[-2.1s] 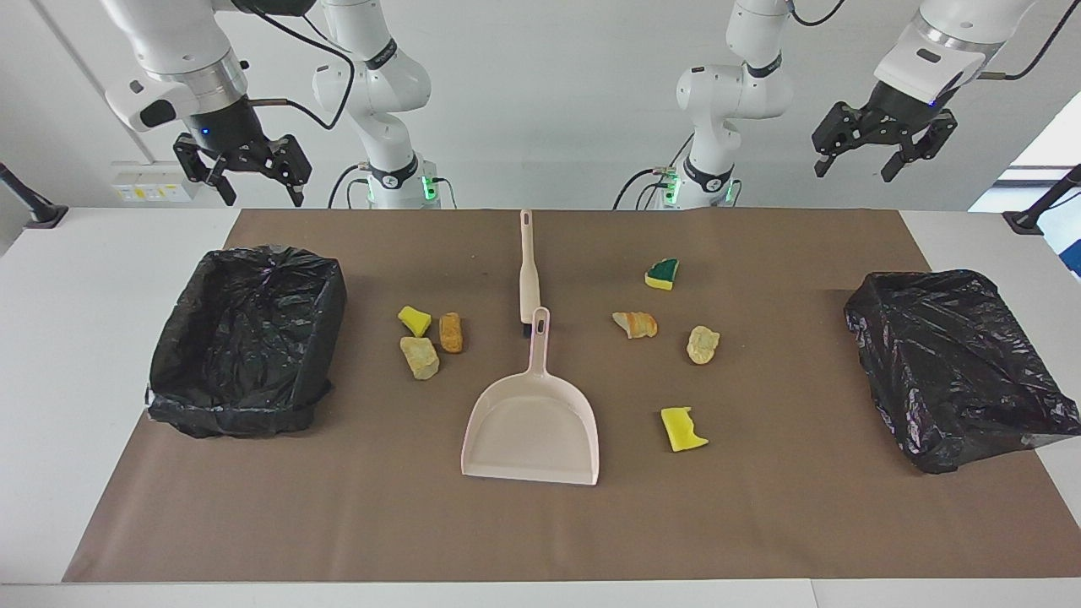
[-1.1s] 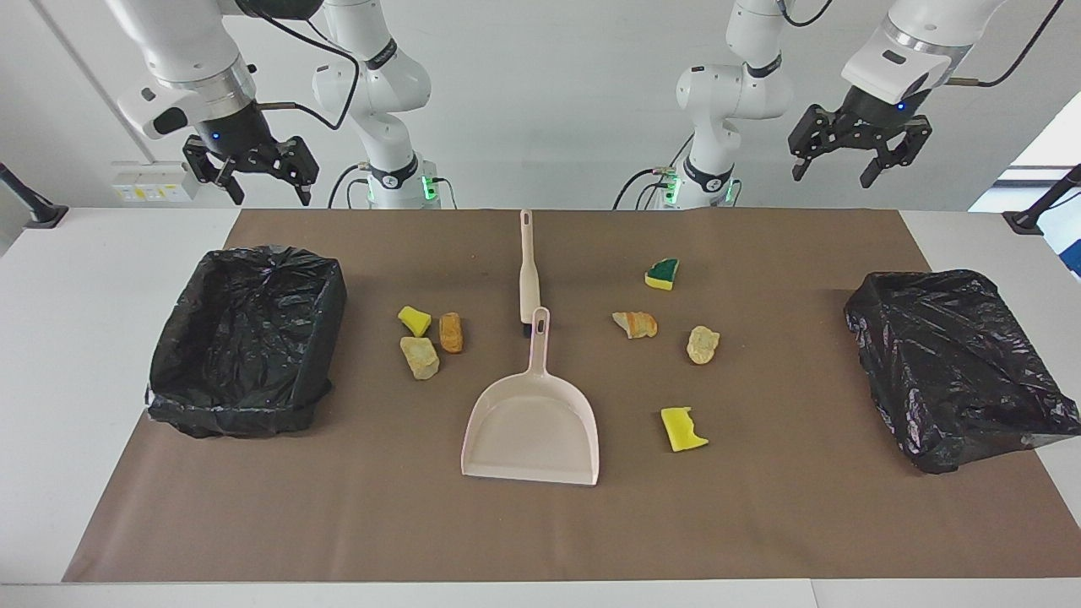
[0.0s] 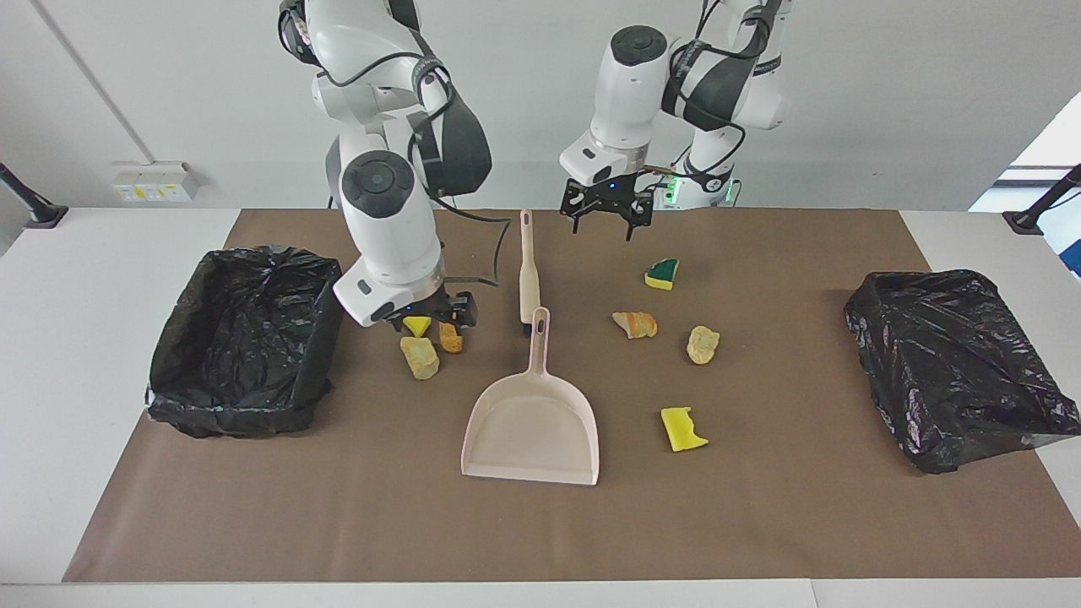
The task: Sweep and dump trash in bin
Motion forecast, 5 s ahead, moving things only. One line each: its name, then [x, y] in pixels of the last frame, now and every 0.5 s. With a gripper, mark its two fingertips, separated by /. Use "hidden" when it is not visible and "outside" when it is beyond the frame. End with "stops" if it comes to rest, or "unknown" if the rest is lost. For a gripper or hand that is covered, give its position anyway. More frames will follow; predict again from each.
beige dustpan: [532, 422] [532, 422] [532, 422] [532, 422] [532, 422] [532, 422] [537, 421] [548, 401] [555, 342] [545, 317] [538, 311]
beige hand brush: [529, 277] [529, 277] [529, 277] [529, 277] hidden [649, 220] [664, 214] [660, 223] [659, 256] [666, 279] [680, 275]
green and yellow sponge piece: [662, 274] [662, 274] [662, 274] [662, 274] [662, 274] [662, 274] [662, 274] [662, 274] [661, 290] [660, 308] [660, 309]
robot's left gripper: [581, 231]/[629, 238] [519, 242]/[561, 248] [508, 240]/[547, 247] [517, 248]/[538, 251] [554, 227]/[566, 228] [622, 191]/[634, 189] [639, 180]/[649, 173] [621, 199]/[629, 191] [628, 241]/[635, 232] [635, 262]/[643, 254] [653, 237]/[664, 232]
robot's right gripper: [396, 325]/[451, 329] [455, 332]/[507, 337] [464, 334]/[516, 338] [500, 332]/[549, 334] [513, 336]/[560, 339] [528, 340]/[554, 341] [532, 341]/[547, 341] [510, 325]/[525, 319] [476, 297]/[486, 286] [465, 295]/[470, 283] [457, 292]/[462, 279]

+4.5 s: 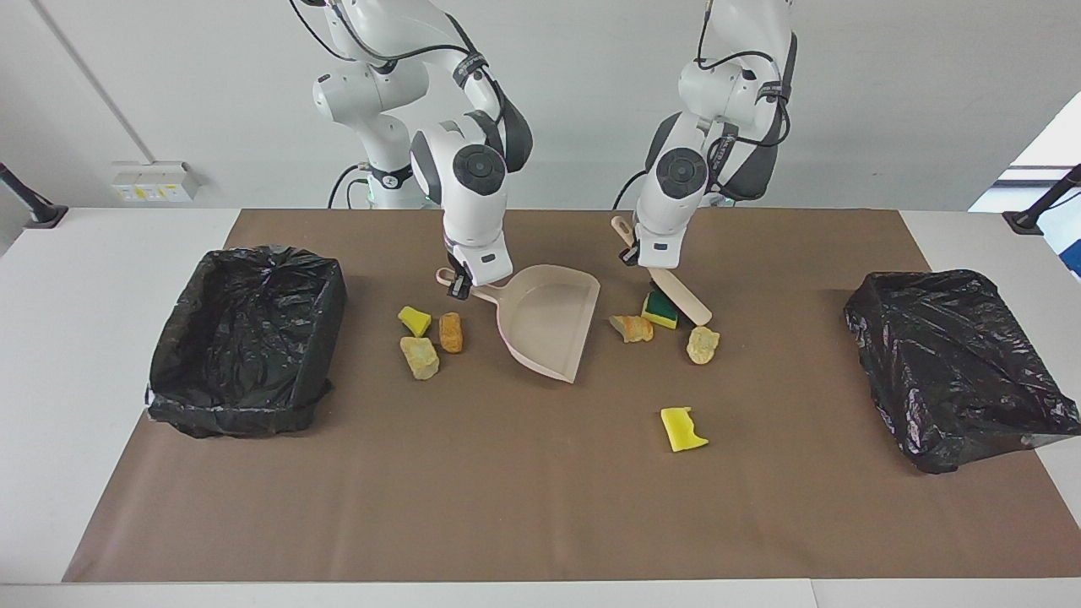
beige hand brush: [667, 280] [681, 275] [718, 298] [697, 311] [608, 296] [585, 290] [613, 307] [669, 348] [706, 391] [716, 422] [706, 425]
green and yellow sponge piece: [660, 309] [660, 309] [660, 309] [656, 308] [596, 291] [582, 286] [582, 293] stops
orange croissant piece: [632, 328] [632, 328] [632, 328] [628, 325] [576, 297] [549, 292] stops
pale pastry piece: [703, 345] [703, 345] [703, 345] [685, 345] [589, 328] [556, 324] stops
robot's left gripper: [637, 260]/[645, 253] [657, 237]/[668, 231] [703, 262]/[715, 258] [684, 278]/[696, 276] [602, 261]/[613, 261] [577, 255]/[589, 257] [599, 263]/[611, 265] [665, 303]/[679, 306] [745, 375]/[759, 381] [743, 400]/[757, 407] [695, 367]/[706, 374]

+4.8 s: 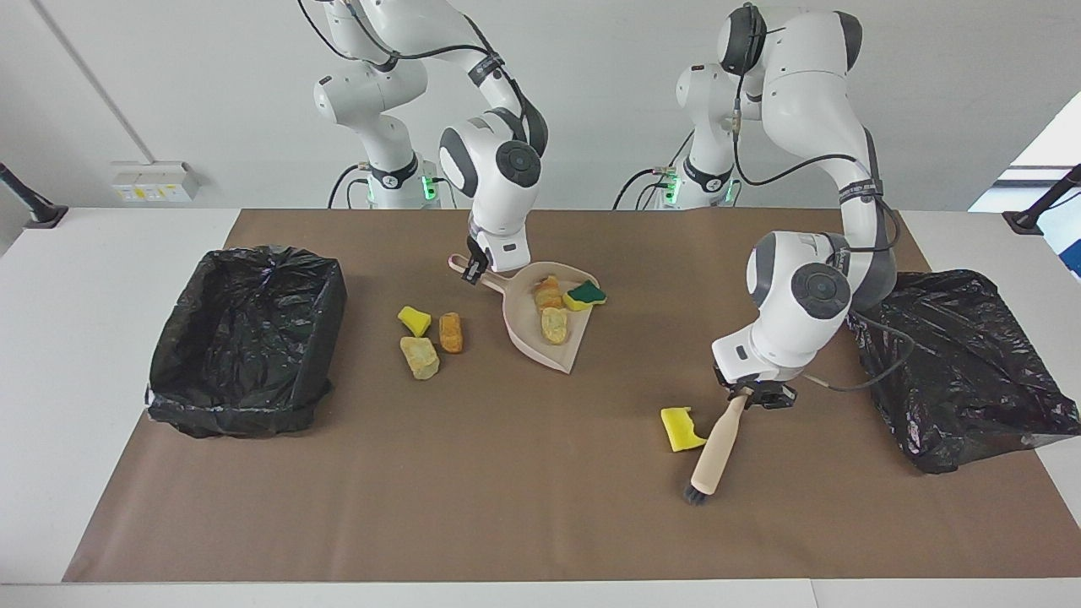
beige dustpan: [546, 307] [546, 307] [546, 309] [546, 309] [543, 311] [516, 312] [481, 310] [363, 297] [222, 285] [175, 294] [160, 303]
beige hand brush: [721, 439] [671, 392] [593, 318] [586, 301] [622, 290] [639, 272] [617, 253] [588, 237] [570, 230] stops
green and yellow sponge piece: [584, 296] [584, 296] [582, 294] [579, 292] [582, 298] [561, 299] [528, 293] [415, 276] [280, 262] [234, 270] [230, 282]
orange croissant piece: [549, 292] [549, 292] [547, 291] [547, 291] [547, 293] [526, 294] [491, 288] [378, 274] [241, 262] [193, 273] [186, 282]
pale pastry piece: [556, 324] [556, 324] [548, 318] [547, 319] [547, 322] [523, 323] [485, 320] [368, 307] [231, 294] [196, 302] [193, 312]
large yellow sponge piece: [682, 429] [631, 399] [548, 345] [537, 339] [537, 342] [509, 344] [471, 345] [353, 334] [217, 320] [183, 328] [181, 339]
robot's left gripper: [712, 385]/[724, 392] [660, 315]/[671, 322] [598, 275]/[609, 281] [610, 263]/[622, 268] [618, 252]/[630, 253] [627, 235]/[639, 234] [579, 208]/[590, 207] [560, 199]/[571, 199] [559, 202]/[570, 201] [560, 205]/[571, 204] [551, 211]/[581, 211]
robot's right gripper: [472, 282]/[478, 271] [472, 282]/[478, 271] [472, 282]/[478, 271] [472, 282]/[478, 271] [470, 282]/[476, 271] [442, 281]/[450, 270] [353, 275]/[362, 262] [229, 266]/[239, 252] [104, 263]/[115, 250] [48, 271]/[58, 257] [39, 285]/[47, 270]

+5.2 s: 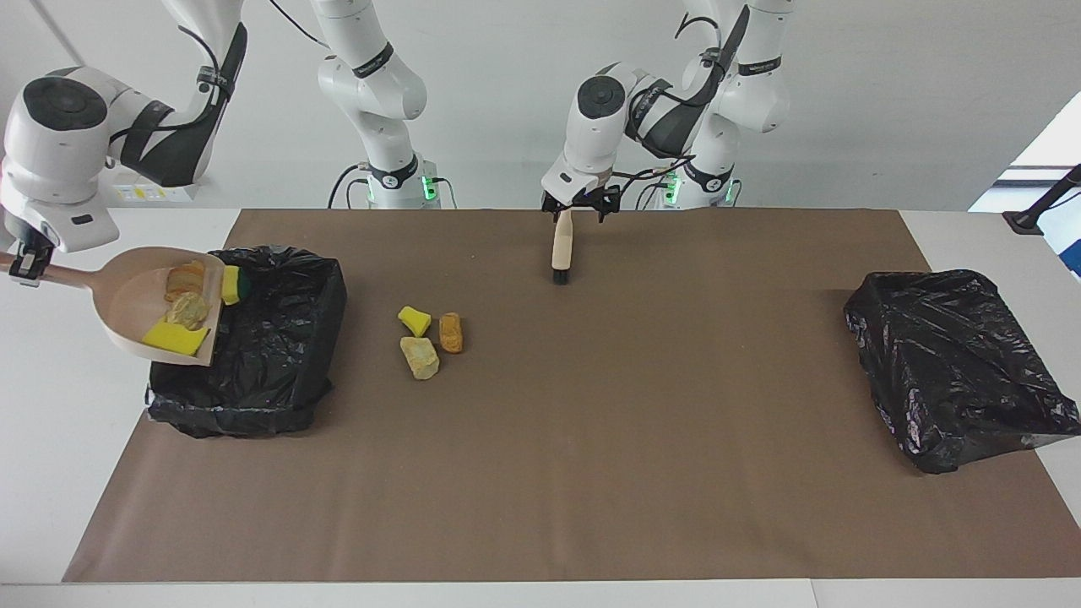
beige dustpan: [152, 302] [150, 305] [150, 302] [148, 289] [179, 287] [250, 316] [357, 340] [505, 379] [584, 383] [581, 401] [581, 402]
green and yellow sponge piece: [233, 285] [246, 314] [260, 356] stops
orange croissant piece: [186, 280] [192, 284] [270, 329] [277, 333] [277, 333] [277, 333] hidden [277, 333] stops
pale pastry piece: [187, 311] [198, 315] [231, 301] [225, 312] [225, 312] hidden [225, 312] stops
large yellow sponge piece: [176, 338] [188, 344] [248, 316] [247, 317] [247, 317] hidden [247, 317] stops
robot's left gripper: [555, 219]/[596, 219] [635, 237]/[684, 241] [774, 202]/[832, 209] [806, 158]/[867, 164] [804, 158]/[865, 164] [806, 154]/[868, 161] [810, 153]/[872, 160] [825, 154]/[887, 160] [820, 154]/[883, 161] stops
robot's right gripper: [30, 283]/[38, 267] [28, 285]/[34, 269] [25, 282]/[31, 266] [7, 247]/[17, 232] [77, 228]/[97, 217] [252, 242]/[272, 238] [419, 272]/[436, 273] [524, 295]/[540, 298] [580, 305]/[595, 306] [579, 320]/[597, 321] [559, 286]/[606, 288]

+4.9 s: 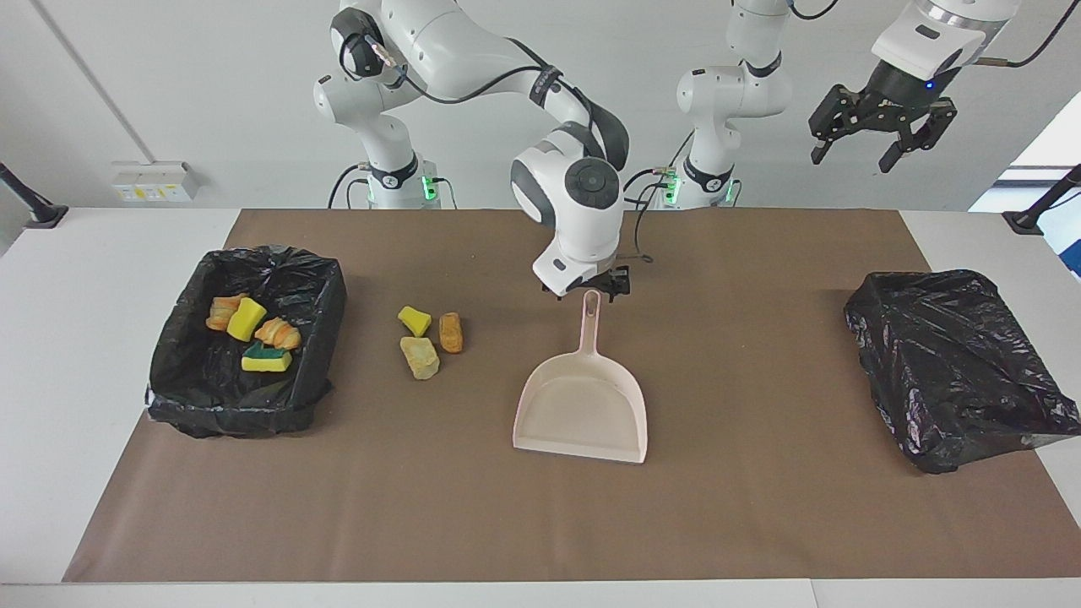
beige dustpan: [581, 402] [581, 402] [581, 402] [581, 402] [581, 402] [581, 404] [587, 405] [594, 397] [591, 363] [581, 341] [580, 327]
beige hand brush: hidden [564, 231] [564, 231] [564, 231] [564, 231] [562, 230] [543, 227] [498, 238] [412, 300] [401, 330] [453, 316]
small yellow sponge piece: [414, 319] [414, 319] [414, 319] [414, 319] [414, 319] [414, 319] [414, 319] [414, 319] [414, 319] [421, 316] [451, 304]
pale yellow food chunk: [419, 356] [419, 356] [419, 356] [419, 356] [419, 356] [419, 356] [419, 356] [419, 356] [419, 356] [429, 353] [474, 340]
brown nugget: [451, 333] [451, 333] [451, 333] [451, 333] [451, 333] [451, 333] [451, 333] [451, 333] [451, 333] [460, 330] [497, 321]
robot's left gripper: [819, 160]/[882, 167] [818, 176]/[883, 184] [703, 260]/[760, 272] [607, 308]/[657, 320] [575, 336]/[620, 346] [576, 341]/[612, 349] [590, 348]/[605, 352] [633, 339]/[646, 348] [630, 320]/[640, 331] [621, 302]/[630, 313] [621, 290]/[628, 301]
robot's right gripper: [562, 297]/[608, 299] [546, 216]/[591, 217] [542, 195]/[582, 198] [550, 191]/[587, 195] [548, 193]/[585, 196] [565, 198]/[577, 199] [555, 192]/[566, 194] [476, 197]/[487, 198] [393, 260]/[406, 260] [378, 287]/[391, 287] [438, 273]/[450, 271]

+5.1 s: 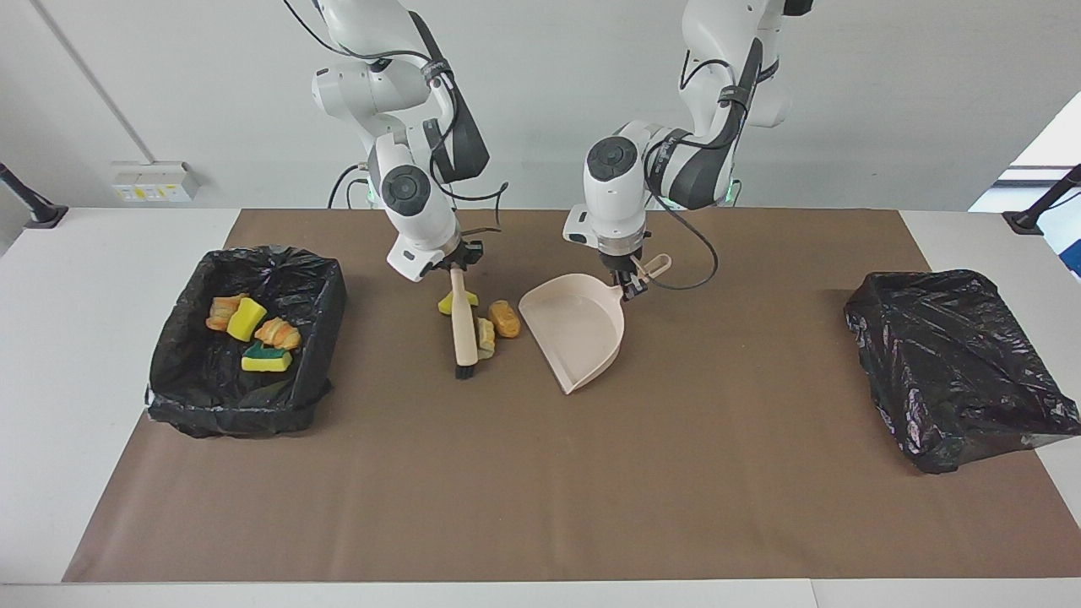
beige dustpan: [579, 324] [578, 314] [579, 311] [579, 309] [579, 308] [583, 307] [593, 309] [637, 317] [775, 295] [902, 304] [1000, 321]
beige hand brush: [461, 314] [511, 296] [485, 288] [436, 287] [488, 289] [523, 284] [537, 278] [517, 270] [538, 247] stops
small yellow sponge piece: [456, 302] [471, 299] [471, 299] [471, 299] [511, 295] [544, 293] [568, 293] [603, 297] [736, 272] [858, 282] [951, 299]
pale yellow food chunk: [481, 338] [534, 326] [535, 326] [537, 325] [540, 322] [556, 321] [580, 323] [624, 331] [764, 308] [891, 316] [986, 333]
brown nugget: [503, 319] [546, 292] [556, 284] [557, 282] [560, 280] [577, 282] [602, 289] [647, 295] [779, 271] [901, 277] [995, 291]
robot's left gripper: [619, 288]/[627, 299] [622, 277]/[629, 288] [623, 280]/[629, 291] [623, 281]/[629, 292] [627, 282]/[631, 293] [628, 281]/[633, 292] [637, 288]/[641, 300] [684, 297]/[689, 309] [835, 273]/[843, 287] [989, 263]/[1001, 276] outside
robot's right gripper: [450, 270]/[461, 268] [522, 249]/[534, 247] [471, 240]/[483, 239] [427, 239]/[439, 239] [476, 247]/[487, 246] [533, 239]/[545, 237] [526, 235]/[538, 232] [508, 229]/[520, 229] [534, 203]/[546, 203] [526, 201]/[537, 201] [530, 213]/[541, 213]

